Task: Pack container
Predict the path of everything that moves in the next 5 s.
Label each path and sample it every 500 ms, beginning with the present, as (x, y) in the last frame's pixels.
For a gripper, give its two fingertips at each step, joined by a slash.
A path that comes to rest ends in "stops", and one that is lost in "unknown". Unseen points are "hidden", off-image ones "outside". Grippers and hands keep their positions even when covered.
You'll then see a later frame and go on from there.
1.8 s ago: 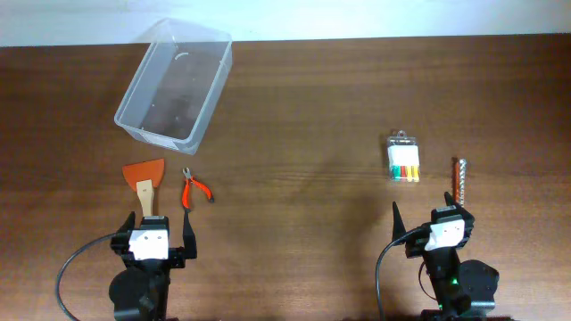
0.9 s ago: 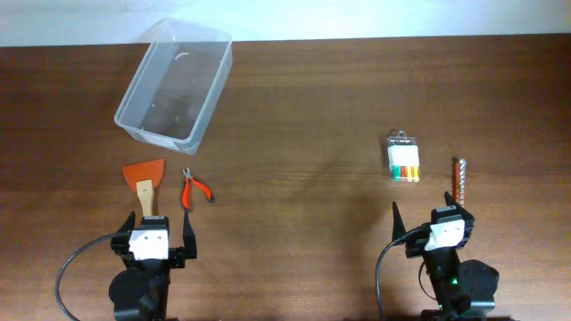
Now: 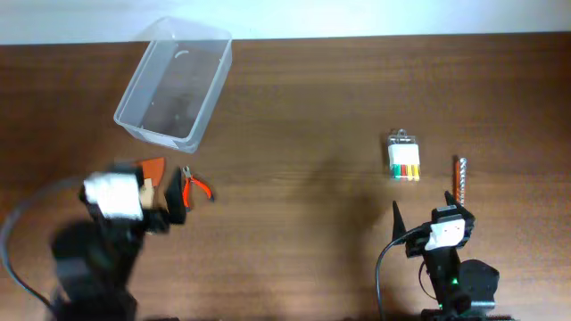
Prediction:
clear plastic container: (175, 86) (175, 86) (175, 86) (175, 86) (175, 86) (179, 88) (202, 93) (242, 99) (283, 105) (297, 107) (281, 112)
robot's left gripper: (118, 161)/(174, 164) (146, 119)/(191, 114) (137, 139)/(175, 112) (149, 154)/(175, 123) (155, 144)/(168, 128) (163, 153)/(171, 143) (168, 146)/(170, 142) (166, 113)/(170, 110) (219, 136)/(224, 136) (229, 136)/(234, 136) (224, 152)/(229, 151)

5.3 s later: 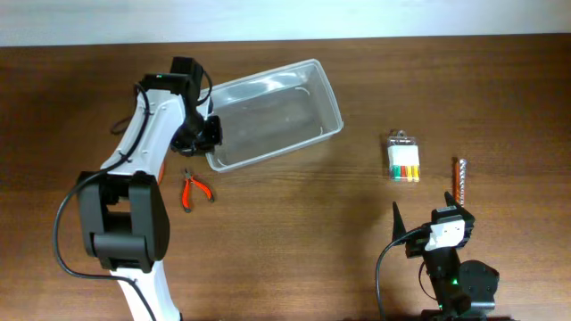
clear plastic container: (269, 116) (277, 125) (278, 132) stops
robot's left gripper: (209, 153)/(213, 152) (212, 159)/(217, 158) (212, 164)/(218, 164) (207, 159)/(225, 158) (199, 123)/(220, 121) (130, 127)/(170, 106) (107, 135)/(146, 109) stops
robot's right gripper: (396, 204)/(443, 194) (396, 204)/(443, 194) (396, 204)/(443, 194) (396, 204)/(443, 194) (396, 204)/(443, 194) (396, 204)/(443, 194) (396, 204)/(443, 194) (396, 202)/(444, 192) (415, 155)/(467, 148) (404, 76)/(448, 72) (432, 29)/(485, 25)

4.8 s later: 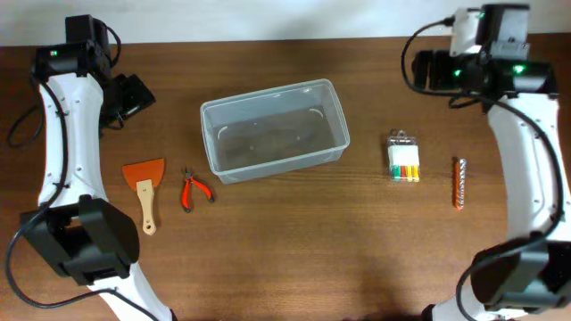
blister pack of coloured pieces: (403, 158) (403, 158) (403, 158) (403, 158) (403, 158) (403, 158) (404, 158) (407, 158) (394, 149) (355, 127) (316, 104)
robot's right gripper: (416, 61)/(463, 58) (433, 42)/(486, 38) (426, 97)/(475, 95) (409, 135)/(452, 133) (399, 163)/(439, 161) (384, 160)/(422, 155) (392, 157)/(430, 157) (393, 162)/(423, 162) (402, 148)/(422, 148) (371, 66)/(394, 61) (300, 101)/(321, 91)

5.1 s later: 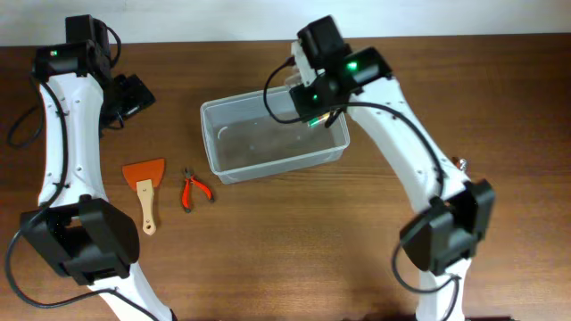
blister pack of coloured pieces: (309, 100) (310, 126) (306, 138) stops
robot's right gripper: (298, 109)/(318, 99) (296, 132)/(315, 123) (292, 138)/(319, 126) (299, 107)/(339, 92) (474, 61)/(527, 72) (475, 109)/(521, 121) (445, 157)/(486, 166) (438, 172)/(474, 179) (437, 177)/(466, 185) (449, 185)/(481, 193) (448, 178)/(480, 183)

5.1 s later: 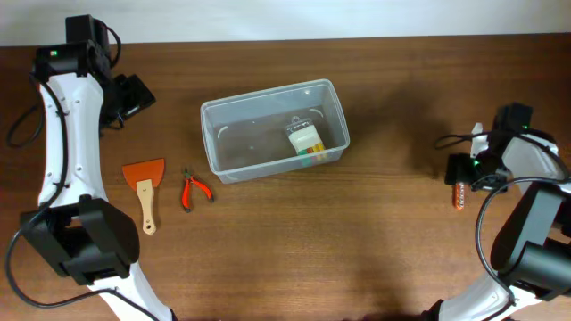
orange strip of metal bits: (460, 184) (460, 184) (460, 184) (478, 144) (426, 95) (314, 108) (301, 121) (321, 123) (325, 124) stops
robot's right gripper: (446, 180)/(478, 185) (442, 186)/(473, 191) (451, 187)/(462, 188) (469, 165)/(472, 166) (408, 87)/(411, 86) (303, 112)/(305, 110) (299, 127)/(301, 125) (307, 133)/(324, 123) (311, 82)/(342, 68) (477, 31)/(535, 37) (522, 44)/outside

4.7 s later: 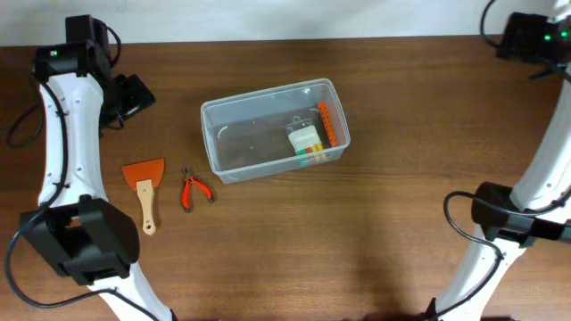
robot's left gripper: (104, 133)/(143, 107) (104, 133)/(143, 107) (104, 133)/(143, 107) (104, 133)/(143, 107) (104, 133)/(143, 107) (99, 133)/(139, 109) (94, 125)/(135, 102) (106, 136)/(150, 124) (116, 190)/(159, 179) (134, 207)/(163, 197) (148, 206)/(155, 203)
robot's right gripper: (509, 41)/(567, 53) (522, 44)/outside stops

